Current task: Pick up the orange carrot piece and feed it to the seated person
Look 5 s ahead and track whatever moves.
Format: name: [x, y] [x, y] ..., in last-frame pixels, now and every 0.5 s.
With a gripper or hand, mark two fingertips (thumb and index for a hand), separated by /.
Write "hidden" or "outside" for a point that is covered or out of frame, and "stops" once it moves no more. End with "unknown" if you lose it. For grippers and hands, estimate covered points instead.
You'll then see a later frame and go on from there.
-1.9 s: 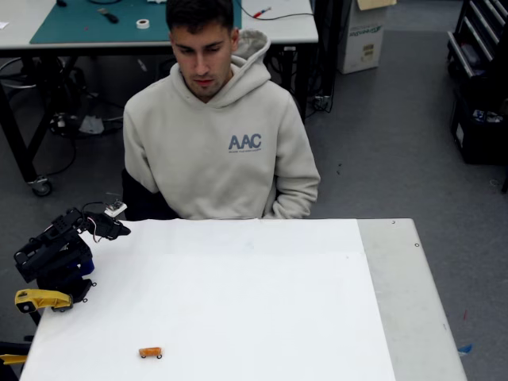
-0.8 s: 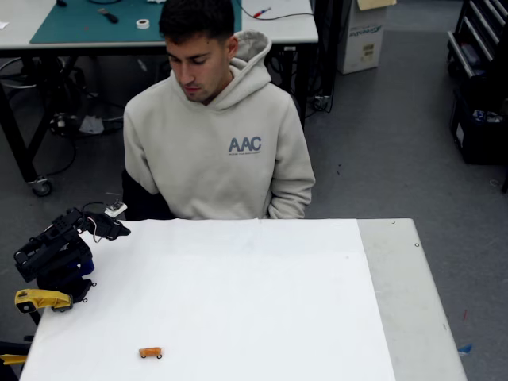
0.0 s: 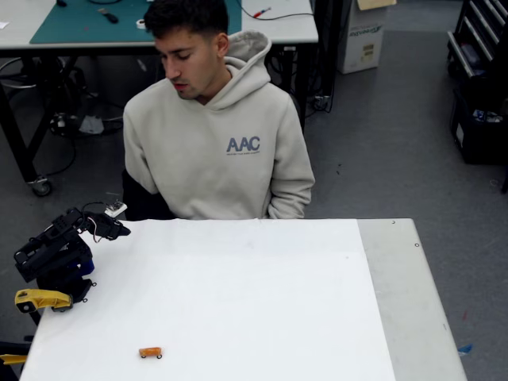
gripper: [125, 238]/[125, 238] [125, 238]/[125, 238] [125, 238]/[125, 238] [125, 238]/[125, 238] [137, 228]/[137, 228] [152, 251]/[152, 251] [157, 283]/[157, 283] [148, 310]/[148, 310] [138, 334]/[138, 334] [136, 356]/[136, 356] [136, 357]/[136, 357]

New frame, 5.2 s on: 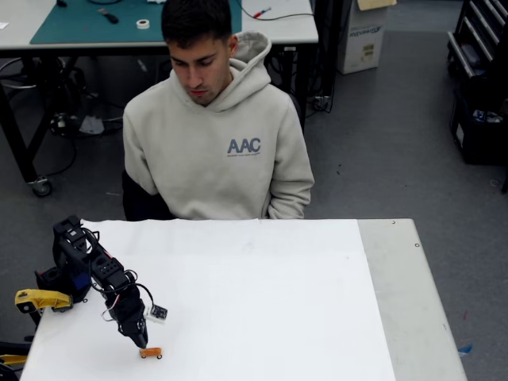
orange carrot piece: [150, 352] [150, 352] [150, 352] [150, 352] [150, 352] [150, 352] [150, 352] [150, 352] [150, 352] [150, 351] [158, 342]
gripper: [139, 355]/[142, 355] [135, 353]/[153, 353] [135, 353]/[152, 354] [135, 353]/[152, 354] [135, 354]/[153, 354] [137, 355]/[155, 356] [146, 364]/[164, 363] [139, 361]/[157, 362] [135, 360]/[148, 361] [136, 359]/[140, 359] [145, 350]/[150, 350]

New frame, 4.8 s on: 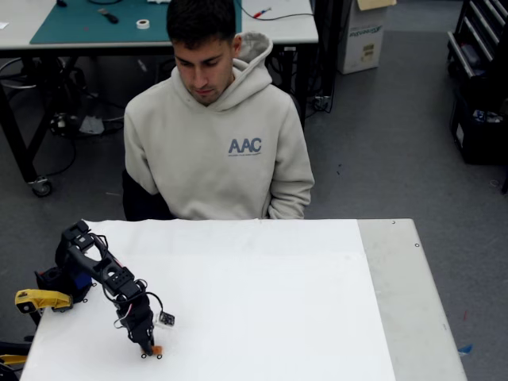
orange carrot piece: [152, 350] [167, 329] [186, 279] [181, 244] [189, 211] [187, 185] [175, 141] [172, 125] [175, 110] [172, 102] [170, 98]
black controller handle: hidden hidden hidden hidden hidden hidden [90, 379] [94, 373] [87, 363] [84, 358] [83, 355]
hand on the left: outside outside outside outside outside outside outside [84, 379]/[98, 375] [70, 376]/[92, 348] [65, 371]/[102, 331] [64, 368]/[107, 324]
gripper: [139, 356]/[144, 356] [155, 335]/[160, 335] [176, 285]/[180, 285] [171, 252]/[175, 251] [182, 219]/[185, 217] [183, 189]/[186, 188] [171, 143]/[173, 142] [167, 125]/[170, 125] [169, 108]/[172, 109] [166, 98]/[169, 99] [162, 95]/[165, 96]

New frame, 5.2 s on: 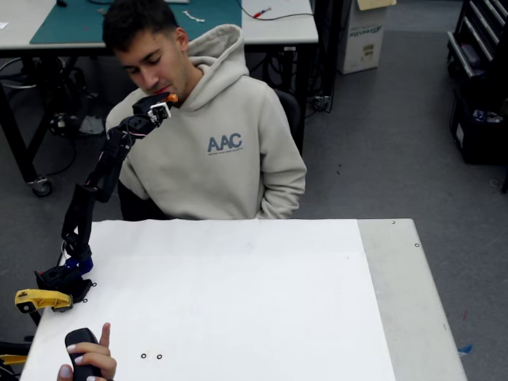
black controller handle: [83, 355] [85, 356] [87, 357] [90, 361] [106, 368] [124, 379] hidden hidden hidden hidden hidden
hand on the left: [64, 368]/[107, 324] [67, 366]/[106, 325] [69, 365]/[105, 327] [72, 366]/[98, 333] [85, 373]/[116, 351] outside outside outside outside outside outside
hand on the right: outside outside outside outside outside outside [230, 218]/[230, 223] [203, 215]/[207, 221] [200, 210]/[200, 219] [199, 204]/[194, 214] [198, 200]/[194, 211]
gripper: [162, 95]/[166, 96] [163, 96]/[166, 97] [163, 96]/[166, 97] [162, 95]/[168, 96] [167, 96]/[176, 99] [187, 108]/[192, 110] [196, 122]/[196, 122] [188, 150]/[189, 150] [153, 178]/[153, 178] [129, 203]/[129, 203] [123, 213]/[123, 213]

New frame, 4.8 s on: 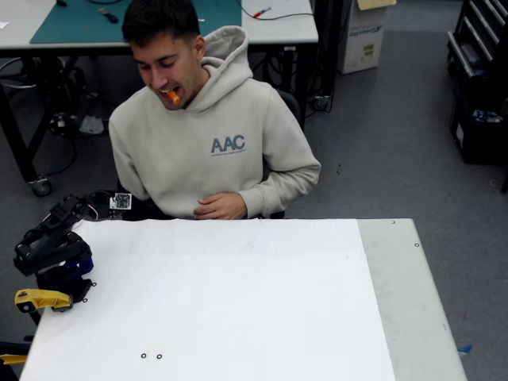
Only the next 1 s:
gripper: [124, 209]/[124, 209] [123, 220]/[123, 220] [123, 225]/[123, 225]

